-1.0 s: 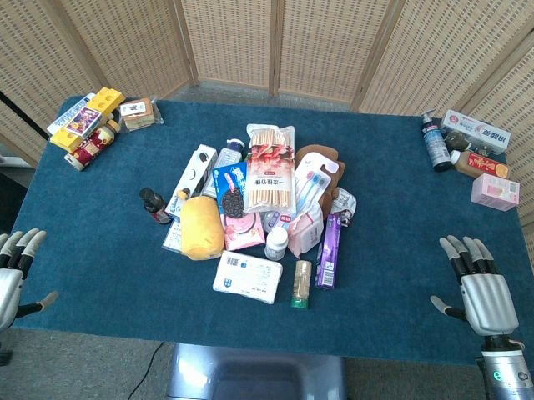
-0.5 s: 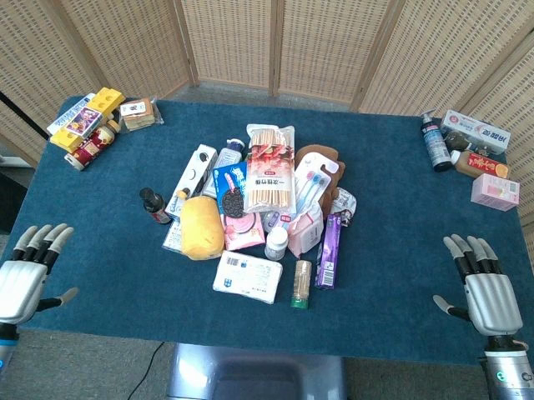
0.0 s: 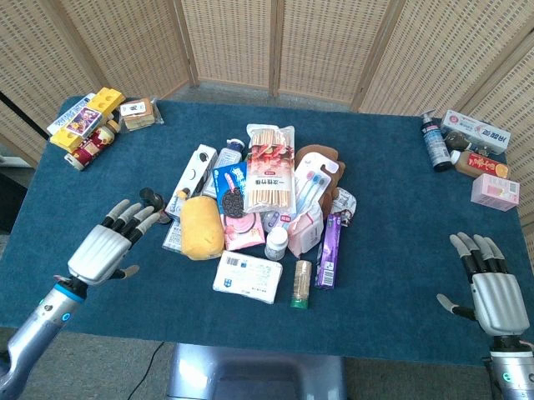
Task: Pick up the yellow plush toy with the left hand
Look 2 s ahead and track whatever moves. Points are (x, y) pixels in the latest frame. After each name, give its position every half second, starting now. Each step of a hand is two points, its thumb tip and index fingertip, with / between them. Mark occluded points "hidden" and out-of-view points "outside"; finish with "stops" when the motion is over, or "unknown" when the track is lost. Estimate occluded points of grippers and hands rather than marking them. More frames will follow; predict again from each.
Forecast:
yellow plush toy: (201, 227) (201, 227) (202, 227) (207, 219) (208, 195)
left robot hand: (138, 267)/(159, 214) (174, 256)/(206, 211) (186, 249)/(210, 218) (194, 241)/(217, 212) (189, 226)/(215, 189)
right robot hand: (437, 295)/(451, 236) (443, 292)/(462, 231) stops

